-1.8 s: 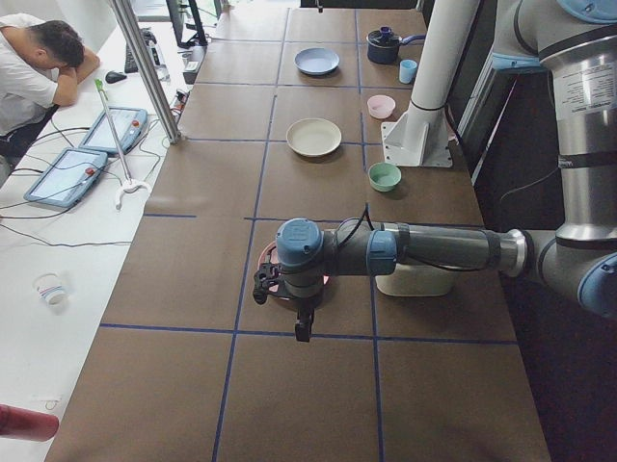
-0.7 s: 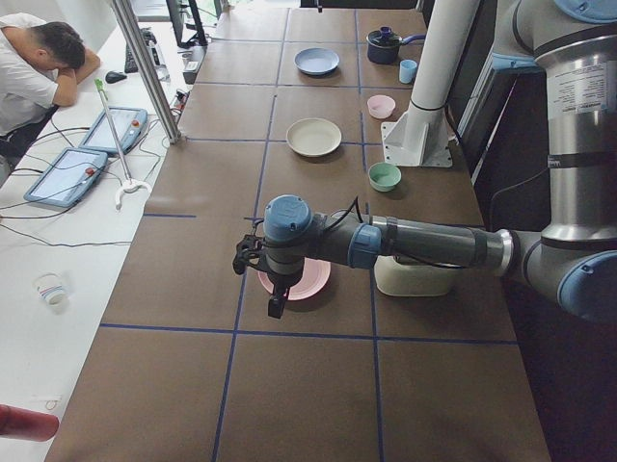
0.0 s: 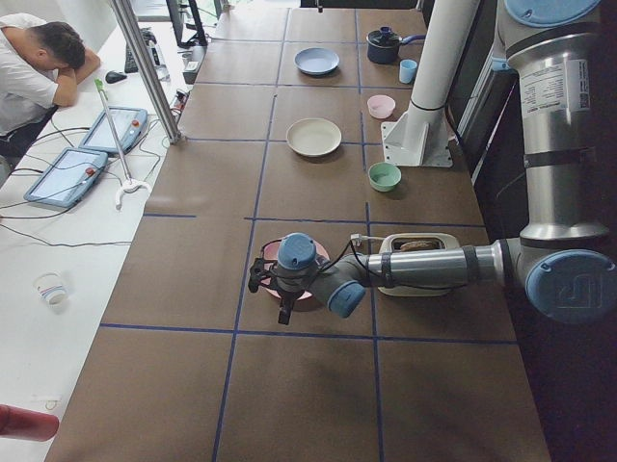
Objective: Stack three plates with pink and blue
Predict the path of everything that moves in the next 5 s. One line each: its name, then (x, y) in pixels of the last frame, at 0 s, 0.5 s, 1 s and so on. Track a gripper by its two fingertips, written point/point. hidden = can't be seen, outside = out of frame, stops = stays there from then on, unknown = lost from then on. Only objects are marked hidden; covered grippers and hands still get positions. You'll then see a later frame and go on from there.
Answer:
pink plate: (294, 269) (294, 269) (293, 245) (291, 218) (287, 167) (299, 138) (311, 129) (313, 134) stops
left gripper (near arm): (283, 324)/(285, 317) (291, 321)/(292, 312) (291, 294)/(292, 286) (290, 262)/(291, 257) (285, 197)/(286, 193) (301, 154)/(302, 150) (318, 138)/(318, 134) (321, 148)/(321, 144) (304, 172)/(301, 167) (275, 202)/(270, 198) (279, 294)/(283, 290)

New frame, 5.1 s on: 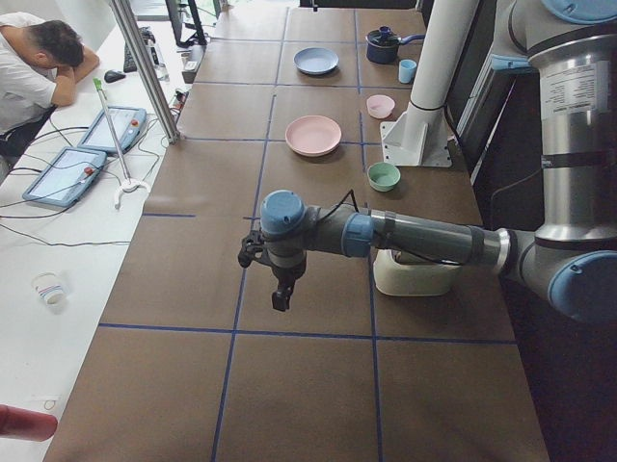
blue plate: (316, 61) (316, 61) (316, 61) (316, 62) (316, 63) (309, 63) (302, 63) (305, 84) (310, 111) (313, 127) (313, 132)
left gripper (near arm): (280, 311)/(285, 307) (302, 336)/(306, 329) (318, 353)/(321, 344) (318, 352)/(320, 343) (317, 351)/(320, 343) stops
right gripper (far arm): (315, 12)/(314, 9) (315, 25)/(315, 22) (315, 37)/(315, 34) (316, 46)/(316, 43) (316, 54)/(316, 51) (310, 53)/(310, 51) (304, 53)/(305, 51) (308, 72)/(308, 70) (314, 97)/(314, 94) (313, 105)/(313, 102) (304, 98)/(305, 95)

